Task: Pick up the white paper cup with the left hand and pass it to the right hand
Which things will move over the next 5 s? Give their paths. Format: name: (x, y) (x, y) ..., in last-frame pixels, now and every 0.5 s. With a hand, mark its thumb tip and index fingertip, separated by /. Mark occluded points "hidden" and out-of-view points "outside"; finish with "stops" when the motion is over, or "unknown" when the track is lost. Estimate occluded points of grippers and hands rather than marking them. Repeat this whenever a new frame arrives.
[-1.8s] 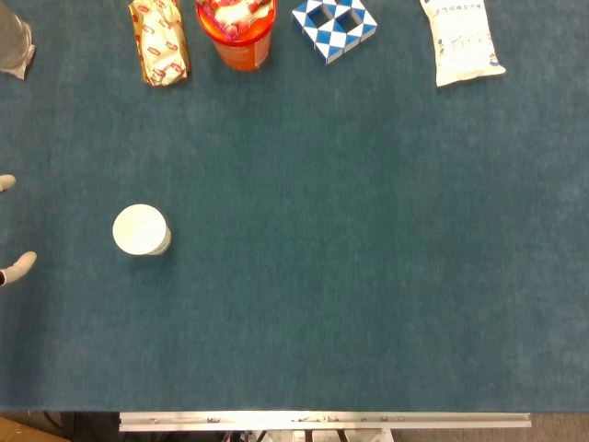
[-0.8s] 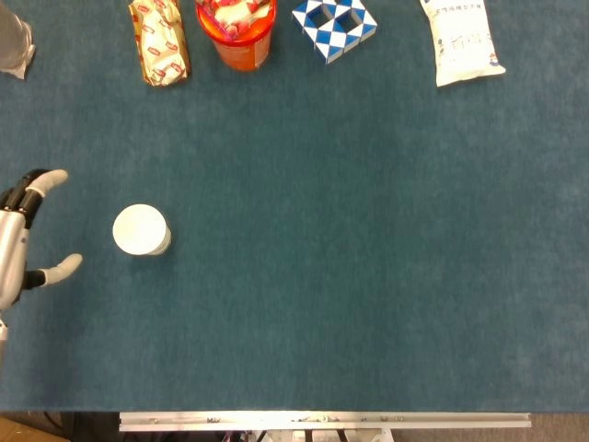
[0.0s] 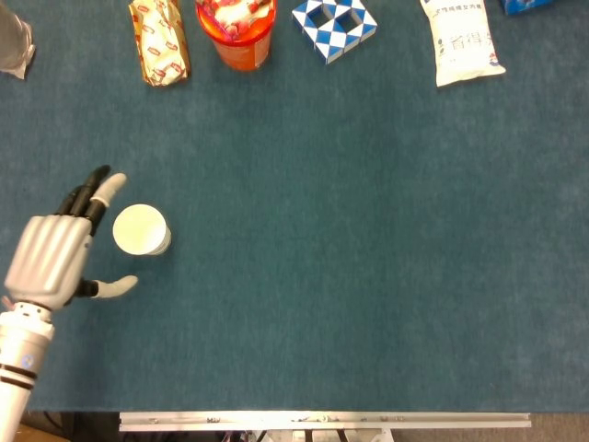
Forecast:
white paper cup: (142, 230) (142, 230) (142, 230) (142, 230) (142, 230) (143, 231) (149, 234) (151, 234) (159, 226) (180, 216) (212, 203)
left robot hand: (136, 279)/(124, 176) (164, 276)/(160, 178) (162, 273)/(161, 176) (156, 270)/(157, 176) (160, 270)/(163, 181) (159, 267)/(170, 193) (166, 260)/(175, 197) (171, 257)/(174, 205) (181, 248)/(181, 196) (204, 238)/(202, 184) (238, 227)/(235, 169)
right robot hand: outside outside outside outside outside outside outside outside outside (555, 234)/(576, 139) (537, 232)/(556, 138)

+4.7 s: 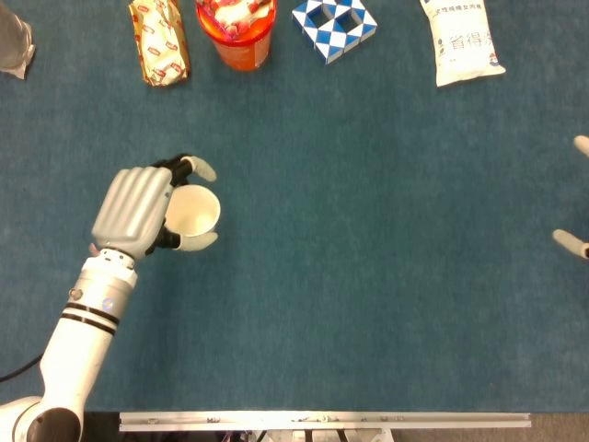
white paper cup: (191, 212) (226, 197) (278, 189) (312, 187) (331, 190) (345, 194) (360, 199) (368, 207) (373, 212) (377, 217) (381, 221)
left robot hand: (216, 235)/(214, 180) (252, 221)/(249, 162) (304, 216)/(305, 153) (338, 215)/(340, 150) (356, 219)/(360, 154) (369, 224)/(375, 158) (383, 230)/(391, 163) (390, 237)/(401, 172) (395, 243)/(406, 180) (398, 249)/(411, 186) (401, 253)/(416, 188)
right robot hand: (555, 234)/(576, 139) (526, 231)/(543, 137) (505, 229)/(523, 135) (465, 230)/(485, 135) (415, 235)/(435, 140) (378, 239)/(396, 142) (355, 247)/(370, 145) (343, 252)/(365, 149) (344, 252)/(369, 164) (346, 253)/(370, 177) (350, 255)/(372, 183)

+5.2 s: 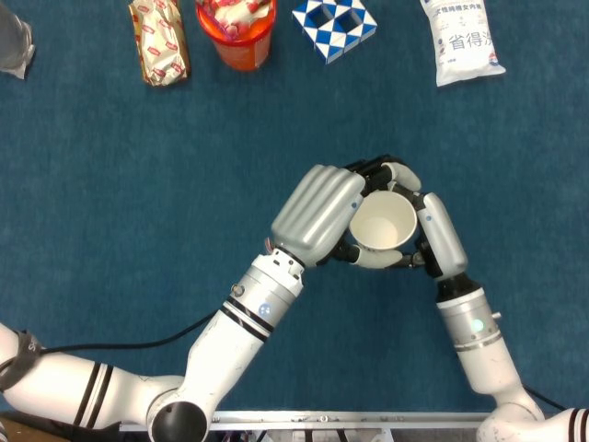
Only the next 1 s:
left robot hand: (401, 255)/(419, 189) (406, 260)/(425, 163) (407, 250)/(419, 143)

